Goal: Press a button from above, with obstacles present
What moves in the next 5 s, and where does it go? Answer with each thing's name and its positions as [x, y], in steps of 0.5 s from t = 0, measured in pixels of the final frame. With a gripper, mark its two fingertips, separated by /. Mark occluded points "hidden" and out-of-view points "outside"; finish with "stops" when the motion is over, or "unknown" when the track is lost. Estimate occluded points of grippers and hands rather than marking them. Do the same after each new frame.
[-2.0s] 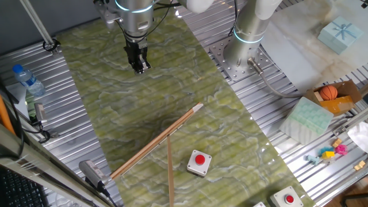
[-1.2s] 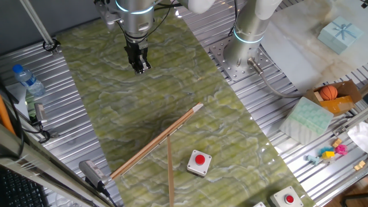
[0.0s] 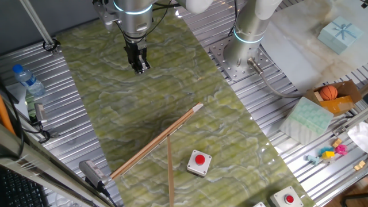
gripper: [138, 74]/[138, 74] [138, 74]/[138, 74] [138, 74]/[138, 74] [138, 74]/[138, 74] [138, 73]/[138, 73] [137, 69]/[137, 69] [136, 67]/[136, 67] [136, 63]/[136, 63] stops

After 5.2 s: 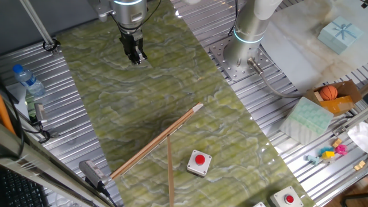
gripper: [135, 64]/[135, 64] [134, 65]/[134, 65] [135, 69]/[135, 69] [138, 74]/[138, 74] [140, 78]/[140, 78] [140, 79]/[140, 79] [139, 79]/[139, 79] [139, 79]/[139, 79] [139, 79]/[139, 79] [149, 84]/[149, 84] [157, 95]/[157, 95]

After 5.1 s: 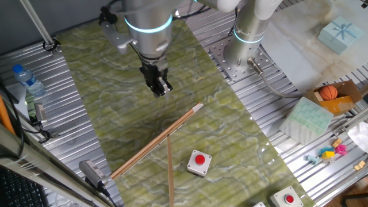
gripper: [158, 95]/[158, 95] [157, 95]/[157, 95] [163, 97]/[163, 97] [175, 111]/[175, 111] [180, 116]/[180, 116] [180, 117]/[180, 117] [200, 132]/[200, 132] [209, 145]/[209, 145] [211, 151]/[211, 151] [211, 150]/[211, 150] [205, 151]/[205, 151]

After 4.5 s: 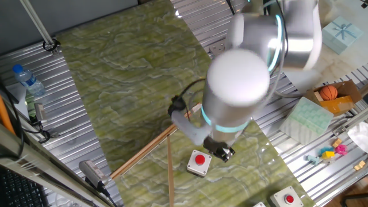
gripper: [212, 149]/[212, 149] [207, 151]/[207, 151] [201, 156]/[201, 156] [199, 157]/[199, 157] [199, 156]/[199, 156] [200, 156]/[200, 156] stops

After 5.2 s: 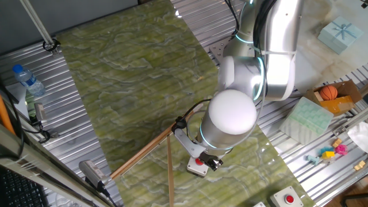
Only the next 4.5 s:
gripper: [202, 159]/[202, 159] [200, 158]/[200, 158] [201, 155]/[201, 155] [202, 153]/[202, 153] [204, 152]/[204, 152] [208, 148]/[208, 148] [210, 145]/[210, 145] [213, 142]/[213, 142] stops

